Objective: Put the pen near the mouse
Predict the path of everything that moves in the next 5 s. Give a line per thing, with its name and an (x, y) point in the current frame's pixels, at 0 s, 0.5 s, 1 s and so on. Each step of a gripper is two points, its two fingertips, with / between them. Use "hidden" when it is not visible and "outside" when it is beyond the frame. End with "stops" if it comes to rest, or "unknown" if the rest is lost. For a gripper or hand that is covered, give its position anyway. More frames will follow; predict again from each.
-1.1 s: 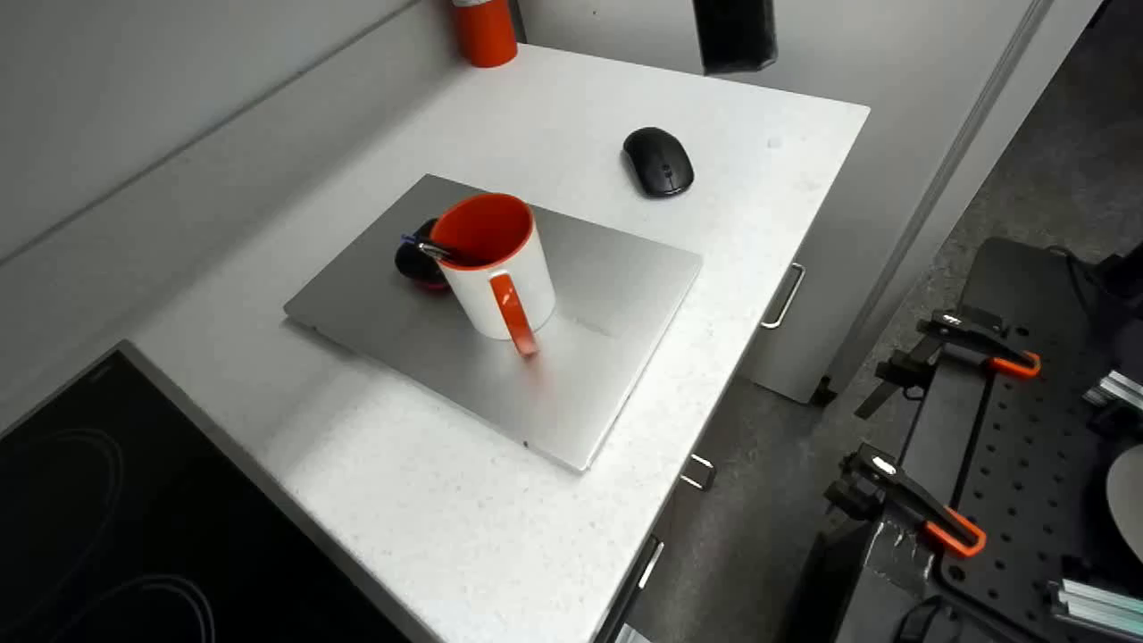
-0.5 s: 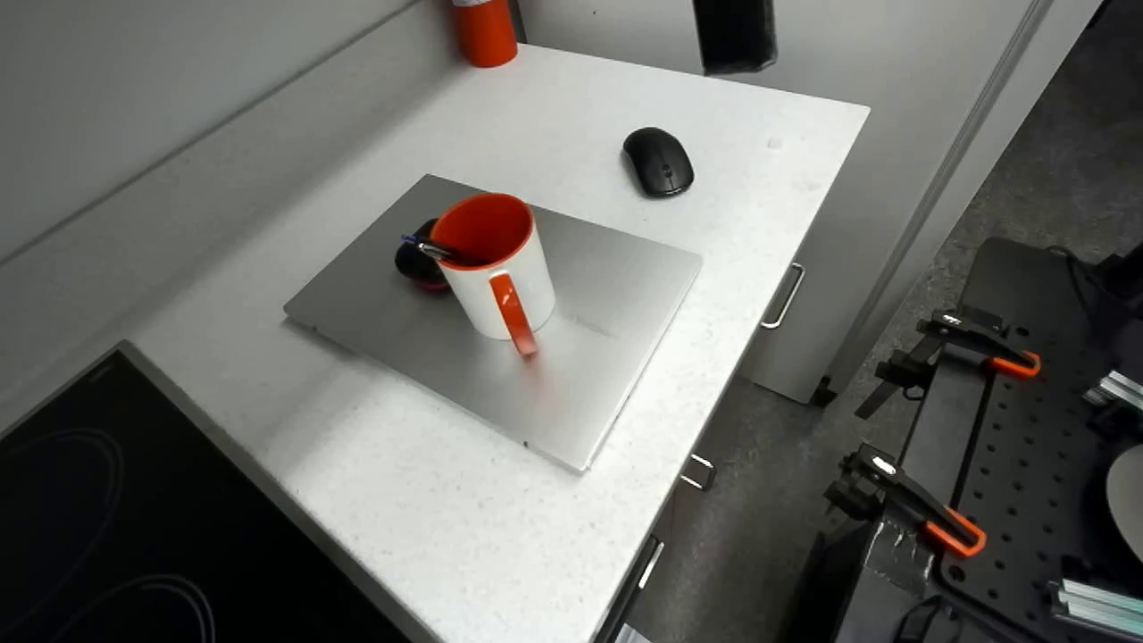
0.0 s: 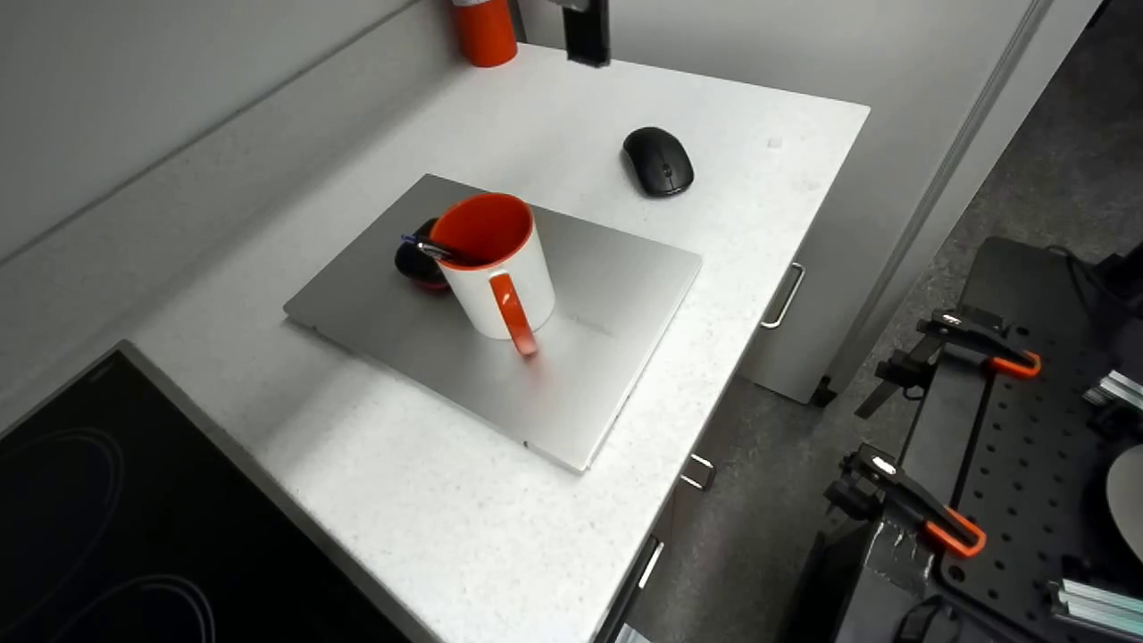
black pen: (463, 261) (463, 261) (463, 261) (463, 261) (463, 261) (463, 261) (463, 261) (463, 263) (465, 268) (465, 268) (445, 221)
black robot gripper: (588, 62)/(688, 0) (567, 69)/(667, 17) (535, 103)/(623, 52) (503, 138)/(577, 88) (473, 172)/(536, 120) (451, 201)/(508, 140) (414, 239)/(463, 179) (404, 268)/(443, 210) (405, 273)/(428, 226) (397, 252)/(408, 233) (362, 180)/(374, 163)

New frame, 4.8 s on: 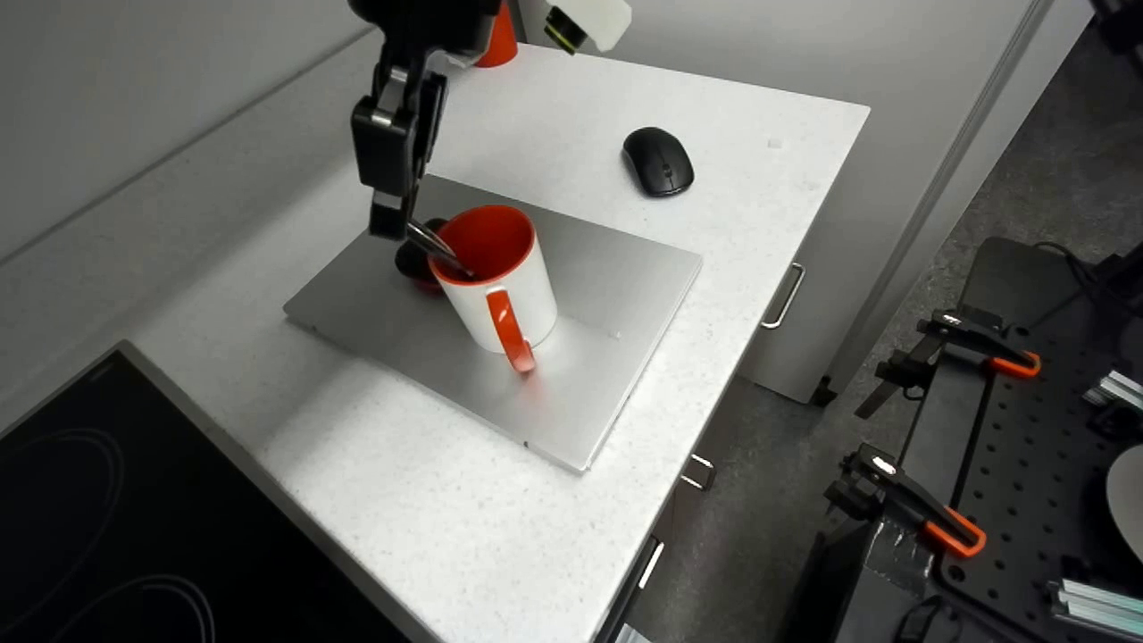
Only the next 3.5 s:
black pen: (461, 264) (421, 155) (509, 113) (572, 85) (570, 77) (557, 94) (548, 136) (555, 148)
black robot gripper: (386, 234)/(397, 216) (327, 100)/(341, 84) (429, 65)/(442, 50) (504, 44)/(517, 30) (505, 36)/(518, 25) (507, 55)/(518, 48) (505, 102)/(516, 95) (501, 115)/(524, 99)

